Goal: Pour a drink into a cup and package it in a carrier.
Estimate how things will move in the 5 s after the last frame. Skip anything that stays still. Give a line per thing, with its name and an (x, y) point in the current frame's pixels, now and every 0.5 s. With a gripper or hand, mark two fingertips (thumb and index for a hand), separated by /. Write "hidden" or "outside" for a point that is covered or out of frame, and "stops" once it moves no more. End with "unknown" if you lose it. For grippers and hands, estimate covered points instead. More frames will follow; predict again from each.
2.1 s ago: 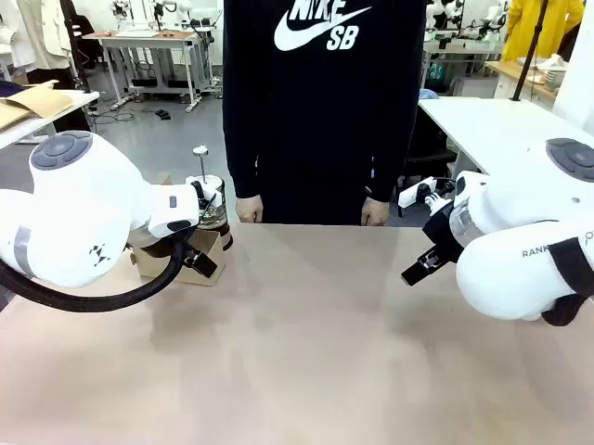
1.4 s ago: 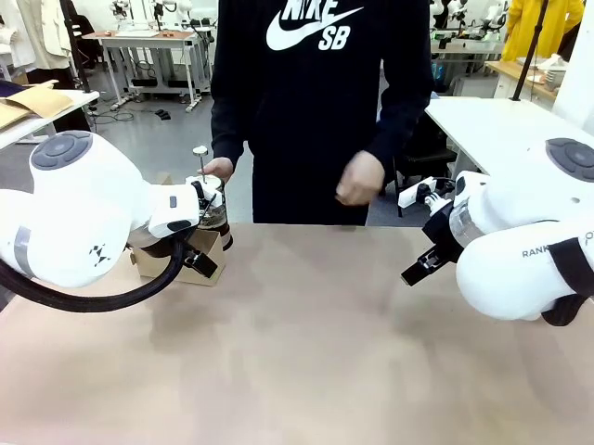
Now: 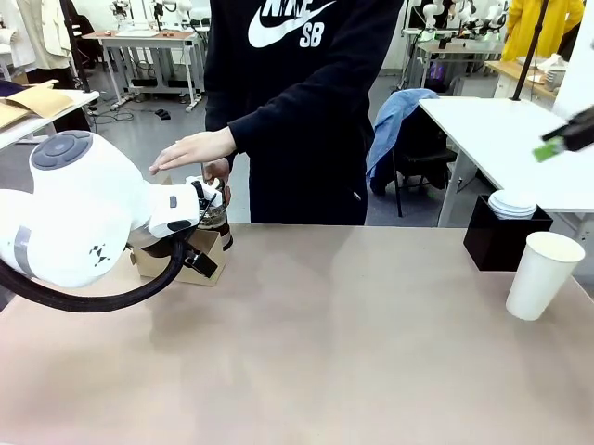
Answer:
glass French press: (210, 211) (210, 211) (210, 211) (210, 211) (210, 211) (210, 211) (210, 211) (215, 203) (224, 182) (232, 134) (212, 85)
hand on the left: (206, 178)/(221, 192) (206, 178)/(221, 192) (207, 178)/(221, 192) (208, 179)/(222, 192) (208, 179)/(222, 192) (208, 179)/(222, 192) (208, 179)/(222, 192) (213, 171)/(224, 184) (224, 153)/(228, 164) (235, 105)/(228, 116) (219, 55)/(211, 66)
hand on the right: (170, 158)/(150, 170) (172, 165)/(153, 174) (175, 166)/(157, 180) (177, 159)/(163, 183) (177, 159)/(166, 184) (176, 158)/(167, 185) (175, 158)/(168, 185) (187, 149)/(179, 177) (207, 131)/(195, 155) (218, 87)/(204, 95) (204, 37)/(191, 34)
robot's right gripper: (549, 146)/(540, 157) (584, 190)/(587, 201) (588, 182)/(591, 194) outside outside outside (581, 262)/(589, 282) (562, 265)/(567, 284) (548, 263)/(550, 282) (524, 265)/(525, 283) (516, 265)/(516, 282)

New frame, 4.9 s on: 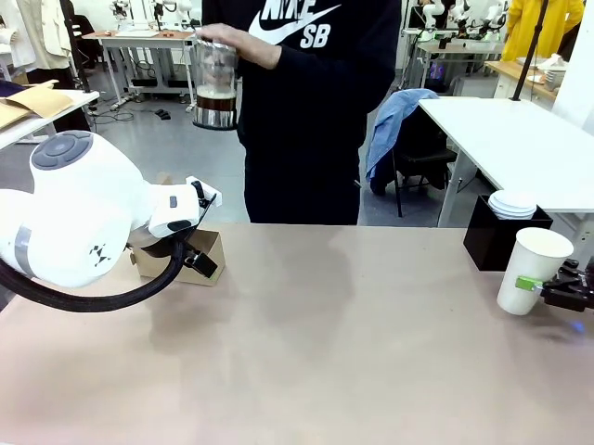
glass French press: (215, 83) (197, 92) (194, 99) (213, 104) (237, 110) (281, 121) (312, 135) (329, 149) stops
tall white paper cup: (532, 271) (535, 265) (508, 250) (438, 221) (380, 198) (370, 199) stops
hand on the left: (223, 53)/(214, 64) (204, 62)/(196, 73) (200, 68)/(192, 80) (217, 73)/(210, 84) (237, 77)/(231, 89) (274, 84)/(268, 101) (306, 99)/(300, 115) (330, 116)/(324, 127) (339, 115)/(332, 124) (348, 115)/(339, 122) (350, 114)/(339, 123)
hand on the right: (208, 36)/(195, 32) (190, 43)/(176, 40) (189, 49)/(174, 47) (213, 55)/(199, 52) (240, 60)/(230, 59) (281, 63)/(284, 74) (315, 74)/(329, 96) (340, 88)/(361, 120) (344, 94)/(366, 126) (349, 100)/(371, 131) (349, 101)/(370, 132)
robot's right gripper: (516, 265)/(517, 282) (515, 265)/(516, 281) (527, 238)/(525, 253) (431, 186)/(422, 197) (369, 195)/(358, 203) (359, 196)/(347, 204) stops

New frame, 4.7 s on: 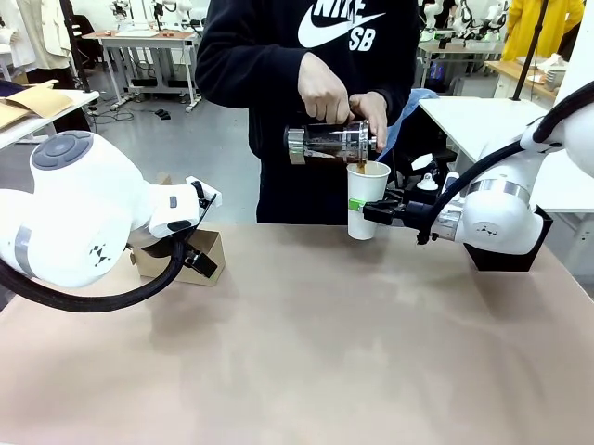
glass French press: (329, 144) (329, 147) (330, 150) (331, 153) (300, 155) (226, 186) (191, 207) stops
hand on the left: (352, 115)/(342, 121) (349, 114)/(337, 124) (347, 112)/(333, 126) (344, 111)/(329, 129) (289, 120)/(284, 137) (228, 154)/(229, 168) (202, 174)/(205, 186) (207, 196)/(206, 208) (231, 217)/(224, 227) (261, 221)/(254, 230) (288, 216)/(287, 223)
hand on the right: (351, 102)/(373, 133) (348, 100)/(369, 131) (345, 98)/(364, 128) (342, 96)/(360, 125) (291, 96)/(301, 110) (226, 128)/(220, 145) (194, 145)/(180, 169) (260, 165)/(257, 187) (368, 177)/(379, 186) (474, 188)/(488, 196) (513, 171)/(531, 185)

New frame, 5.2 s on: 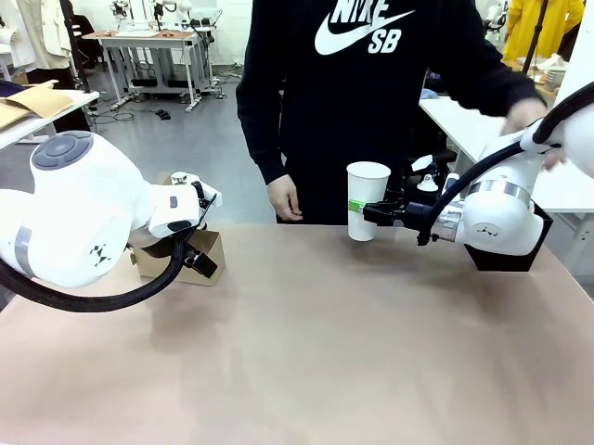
glass French press: (189, 210) (189, 210) (189, 210) (189, 210) (189, 210) (189, 210) (189, 210) (201, 206) (259, 186) (317, 167) (381, 151)
tall white paper cup: (367, 200) (367, 200) (367, 202) (367, 204) (367, 204) (367, 204) (367, 203) (372, 190) (393, 138) (414, 86) (414, 89)
white plastic lid: hidden hidden (368, 171) (368, 172) (368, 172) (368, 172) (369, 171) (374, 155) (399, 90) (423, 25) (423, 29)
hand on the left: (299, 212)/(301, 219) (329, 222)/(333, 232) (348, 228)/(353, 240) (348, 230)/(353, 241) (335, 223)/(343, 236) (246, 215)/(240, 225) (201, 188)/(196, 200) (202, 170)/(208, 184) (254, 153)/(256, 169) (306, 135)/(303, 153) (364, 127)/(364, 144)
hand on the right: (510, 154)/(532, 169) (416, 157)/(420, 173) (341, 159)/(350, 181) (343, 169)/(350, 185) (377, 145)/(387, 155) outside outside outside outside (402, 204)/(396, 207) outside
robot's right gripper: (361, 196)/(349, 204) (361, 196)/(349, 204) (361, 196)/(349, 204) (361, 198)/(349, 206) (361, 198)/(349, 206) (361, 198)/(349, 206) (361, 198)/(349, 206) (363, 186)/(351, 193) (378, 125)/(367, 130) (399, 79)/(391, 83) (398, 85)/(391, 89)

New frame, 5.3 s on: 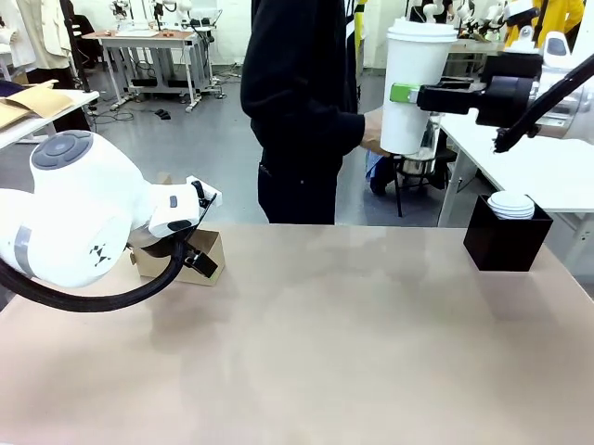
brown cardboard cup carrier: (178, 245) (178, 245) (178, 245) (178, 245) (178, 245) (178, 245) (178, 245) (180, 243) (186, 238) (191, 233) (232, 264)
short white lidded cup: hidden hidden (148, 228) (148, 228) (148, 228) (148, 228) (148, 228) (149, 225) (153, 219) (157, 213) (197, 244)
hand on the right: outside outside outside outside outside outside outside outside outside (423, 157)/(428, 162) (423, 171)/(428, 176)
robot's left gripper: (214, 276)/(184, 255) (213, 273)/(183, 252) (196, 209)/(157, 192) (189, 155)/(145, 143) (186, 174)/(144, 166) (185, 191)/(153, 186) (182, 193)/(162, 190) (170, 196)/(169, 196) (171, 195)/(170, 195) (178, 178)/(177, 178) (225, 199)/(224, 199)

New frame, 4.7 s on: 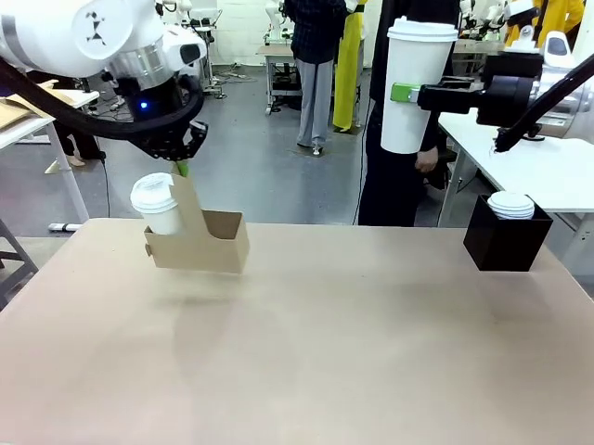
tall white paper cup: (414, 91) (414, 91) (414, 91) (414, 91) (414, 91) (414, 91) (388, 164) (376, 194) (381, 194) (367, 234) (342, 266)
white plastic lid: (422, 31) (422, 31) (422, 31) (422, 31) (422, 31) (422, 31) (391, 116) (378, 149) (385, 148) (377, 190) (346, 224)
brown cardboard cup carrier: (197, 232) (251, 285) (289, 331) (296, 330) stops
short white lidded cup: (162, 212) (217, 264) (258, 313) (266, 308) (266, 311) stops
hand on the left: outside outside outside outside outside outside (363, 159)/(359, 164) (304, 159)/(301, 166) (282, 157)/(280, 164) (286, 170)/(282, 176) (292, 189)/(293, 197)
hand on the right: (416, 166)/(421, 172) (426, 172)/(430, 177) (425, 169)/(430, 175) (428, 169)/(432, 173) (419, 165)/(423, 170) (377, 157)/(381, 166) (420, 143)/(424, 149) (384, 138)/(388, 146) outside (375, 174)/(380, 184) (385, 191)/(382, 197)
robot's left gripper: (191, 174)/(189, 174) (248, 224)/(246, 224) (290, 272)/(289, 272) (306, 270)/(305, 270) (325, 266)/(286, 266) (320, 242)/(281, 241) (265, 194)/(214, 183) (184, 195)/(161, 173) (180, 190)/(156, 170) (137, 224)/(124, 204) (128, 236)/(121, 215)
robot's right gripper: (399, 85)/(391, 88) (399, 85)/(391, 88) (399, 85)/(391, 88) (399, 85)/(391, 88) (399, 85)/(391, 88) (398, 87)/(390, 91) (373, 157)/(371, 167) (360, 185)/(363, 199) (359, 185)/(368, 201) (338, 222)/(354, 245) (315, 252)/(330, 276)

